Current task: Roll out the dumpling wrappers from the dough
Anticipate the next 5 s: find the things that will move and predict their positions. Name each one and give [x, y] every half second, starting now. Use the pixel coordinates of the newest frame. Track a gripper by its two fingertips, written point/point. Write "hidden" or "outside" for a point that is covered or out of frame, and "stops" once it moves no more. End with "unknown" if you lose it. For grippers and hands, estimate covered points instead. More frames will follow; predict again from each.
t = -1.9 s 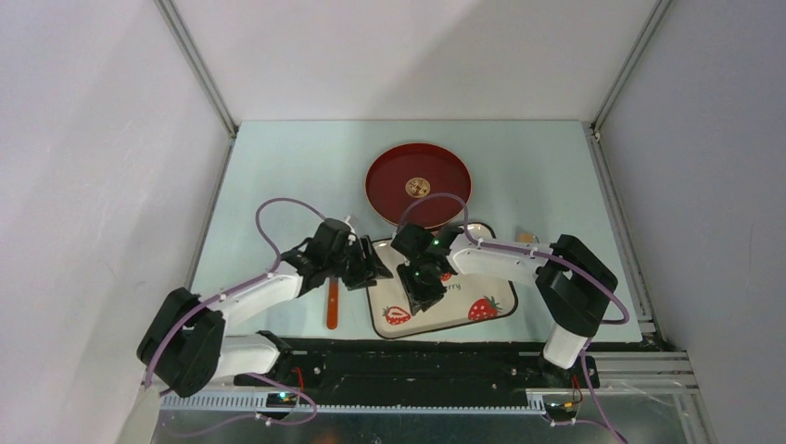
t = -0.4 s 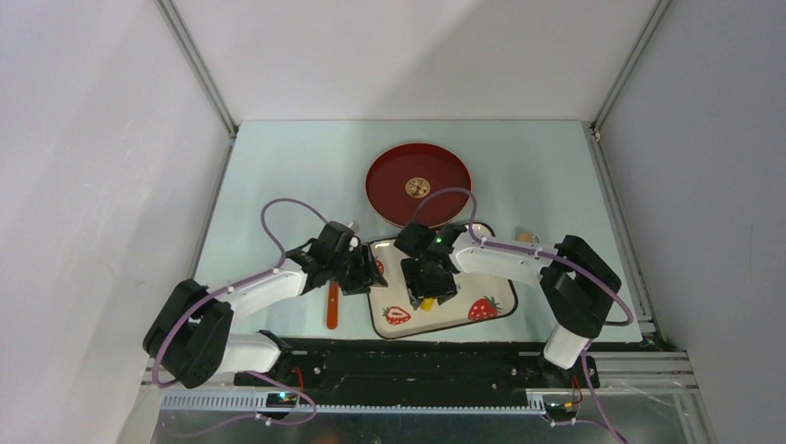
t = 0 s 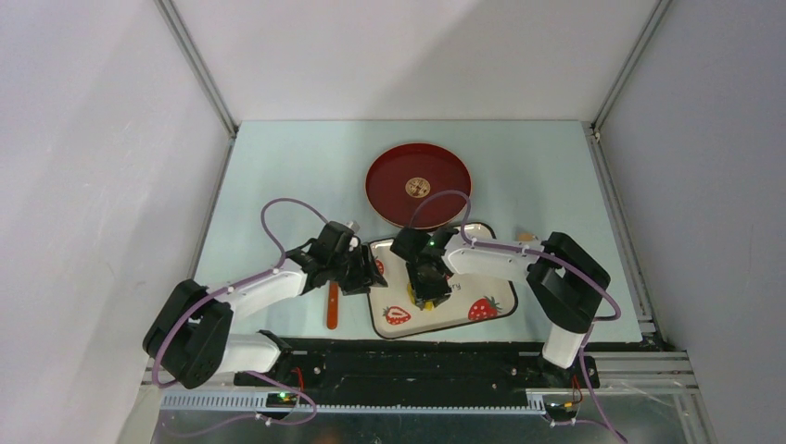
yellow dough strip: [422, 297] [422, 297] [422, 297] [432, 296] [437, 291] [438, 292] [437, 292] [432, 292] [422, 282] [410, 277] [403, 288]
robot's left gripper: [370, 289]/[385, 284] [370, 289]/[385, 284] [372, 289]/[387, 284] [373, 289]/[387, 284] [373, 289]/[388, 283] [374, 289]/[389, 284] [374, 289]/[389, 284] [373, 291]/[388, 286] [372, 281]/[387, 277] [362, 256]/[378, 253] [334, 245]/[353, 239]
robot's right gripper: [423, 305]/[434, 303] [428, 305]/[433, 304] [441, 301]/[446, 300] [464, 301]/[469, 301] [472, 288]/[485, 290] [464, 283]/[484, 287] [461, 283]/[478, 288] [460, 281]/[463, 282] [444, 251]/[445, 252] [405, 242]/[406, 242] [384, 265]/[386, 265]

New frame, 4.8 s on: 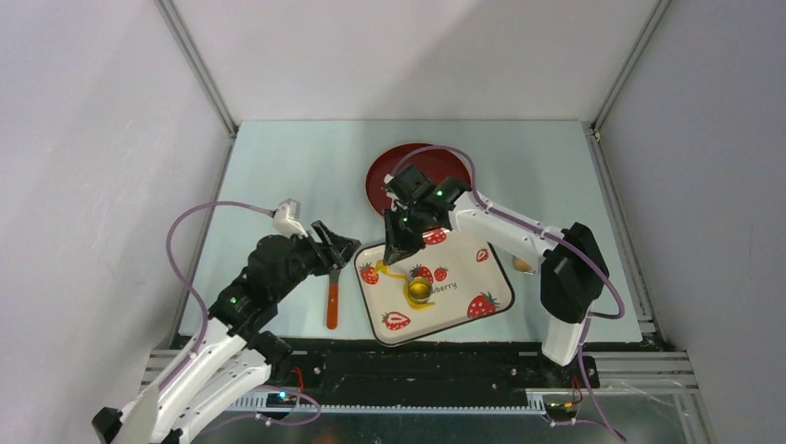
yellow dough strip: [404, 286] [402, 293] [427, 295] [465, 287] [473, 262] [473, 252] [474, 263] stops
robot's left gripper: [340, 246]/[358, 241] [334, 248]/[352, 241] [338, 255]/[357, 248] [342, 261]/[362, 254] [345, 264]/[365, 258] [345, 264]/[365, 259] [348, 266]/[368, 261] [355, 267]/[375, 263] [357, 267]/[377, 263] [365, 282]/[384, 278] [364, 286]/[382, 281]
robot's right gripper: [386, 261]/[388, 261] [385, 273]/[387, 273] [426, 281]/[429, 281] [484, 266]/[487, 267] [485, 227]/[488, 228] [468, 223]/[486, 228] [447, 247]/[476, 253] [448, 262]/[481, 261] [456, 259]/[490, 253] [433, 260]/[461, 259] [426, 286]/[439, 284]

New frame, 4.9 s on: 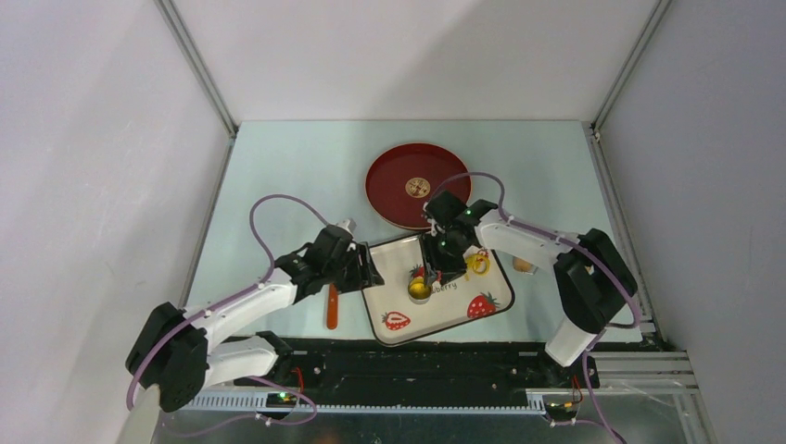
metal ring cutter: [419, 289] [418, 288] [418, 283] [442, 249] [489, 214] [505, 214] stops
robot's left gripper: [365, 286]/[382, 281] [363, 282]/[381, 278] [362, 283]/[380, 278] [360, 279]/[378, 274] [350, 281]/[369, 277] [345, 283]/[364, 278] [323, 290]/[344, 286] [321, 302]/[339, 301] [328, 306]/[344, 306] [338, 306]/[338, 306] [330, 305]/[331, 305]
robot's right gripper: [427, 284]/[441, 283] [429, 290]/[430, 290] [431, 286]/[431, 286] [448, 258]/[448, 258] [506, 213]/[506, 213] [514, 217]/[524, 220] [507, 213]/[534, 222] [503, 204]/[534, 215] [497, 200]/[527, 212] [484, 205]/[514, 214] [466, 207]/[498, 214]

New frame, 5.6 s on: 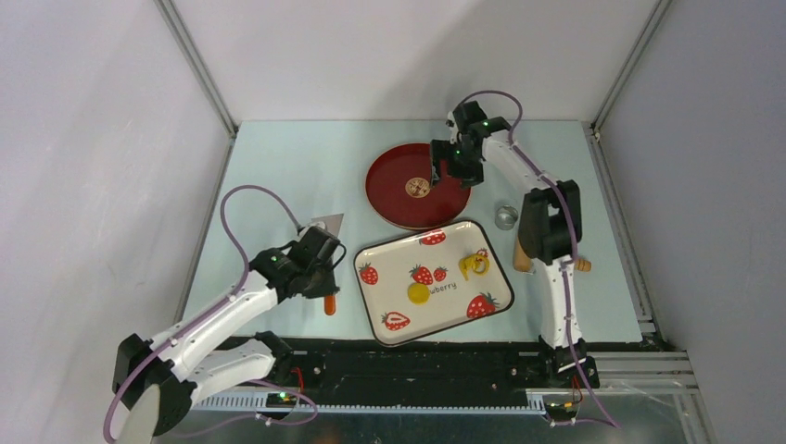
round red plate: [418, 185] [434, 183] [462, 183] [476, 184] stops
orange-handled metal scraper: [329, 262] [348, 260] [366, 269] [378, 297] [380, 328] [377, 342] [376, 341] [380, 335] [382, 331] stops
metal ring cutter: [506, 217] [506, 217] [515, 221] [521, 224] [521, 224] [521, 224] hidden hidden hidden hidden hidden
robot's left gripper: [330, 290]/[332, 290] [341, 286]/[342, 286] [355, 296]/[357, 297] [365, 320]/[366, 321] [361, 355]/[362, 356] [356, 364]/[358, 365] [355, 364]/[357, 365] [359, 356]/[360, 357] [363, 354]/[364, 355] stops
robot's right gripper: [433, 186]/[461, 187] [442, 204]/[470, 206] [460, 217]/[489, 221] [459, 213]/[490, 216] [445, 248]/[476, 248] [469, 249]/[501, 252] [492, 262]/[518, 269] [489, 259]/[512, 267] [494, 259]/[505, 264] stops

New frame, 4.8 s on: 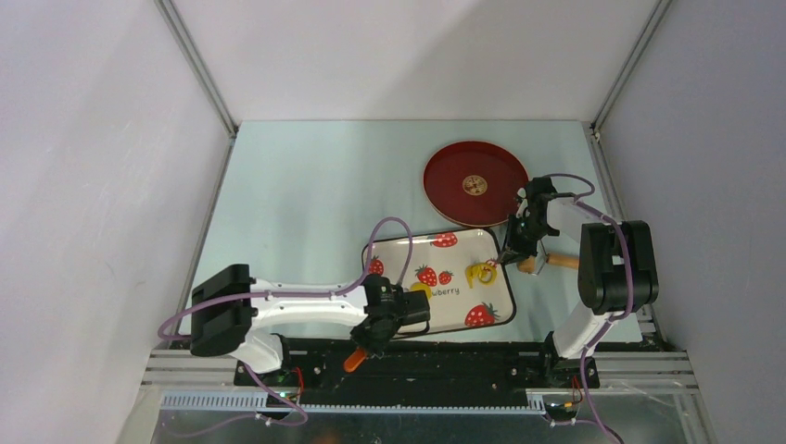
orange-handled metal scraper: [383, 329] [383, 327] [382, 326] [382, 325] [382, 326] [384, 322] [386, 320] [389, 316] [394, 305] [399, 292] [395, 273]
robot's left gripper: [364, 350]/[366, 351] [366, 349]/[368, 350] [367, 348]/[368, 349] [361, 349]/[363, 350] [362, 349]/[363, 350] [364, 344]/[365, 345] [366, 343]/[367, 344] [368, 340]/[369, 341] [374, 334]/[375, 335] [382, 318]/[383, 318] [393, 295]/[395, 296]
robot's right gripper: [499, 261]/[502, 262] [499, 262]/[501, 262] [498, 262]/[500, 263] [496, 262]/[498, 263] [496, 263]/[498, 263] [496, 263]/[498, 263] [496, 263]/[498, 263] [496, 263]/[498, 263] [495, 263]/[497, 264] [489, 260]/[497, 263] [484, 229]/[498, 234]

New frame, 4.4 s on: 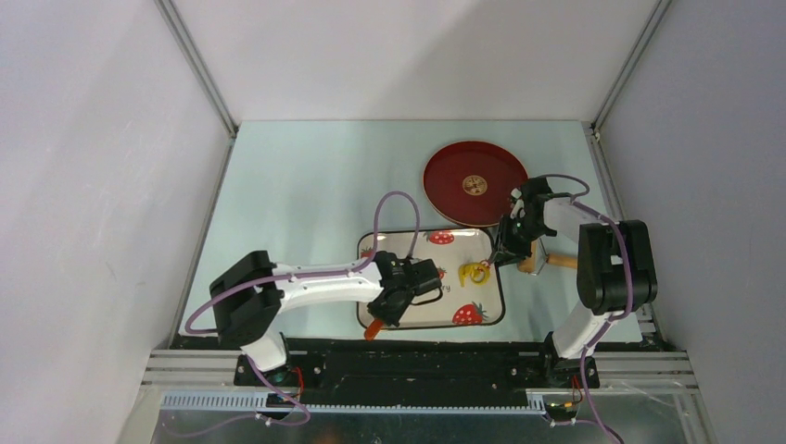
round red plate: [476, 184] [476, 184] [476, 184] [471, 186] [464, 190] [458, 193] stops
orange-handled metal scraper: [399, 294] [395, 275] [391, 256] [374, 258] [365, 260] [358, 259] [356, 259] stops
robot's left gripper: [382, 319]/[383, 320] [392, 298]/[393, 299] [388, 268]/[390, 269] [381, 246]/[382, 246] [371, 248]/[374, 249] [333, 245]/[365, 259] [317, 227]/[348, 245] [339, 248]/[356, 271] [333, 253]/[348, 271] [337, 258]/[347, 270] [341, 261]/[345, 266]
robot's right gripper: [490, 261]/[497, 264] [484, 233]/[498, 238] [464, 193]/[476, 195] [450, 220]/[454, 220] [447, 235]/[451, 235] [445, 234]/[461, 235] [461, 233]/[479, 237] [465, 240]/[483, 244] stops

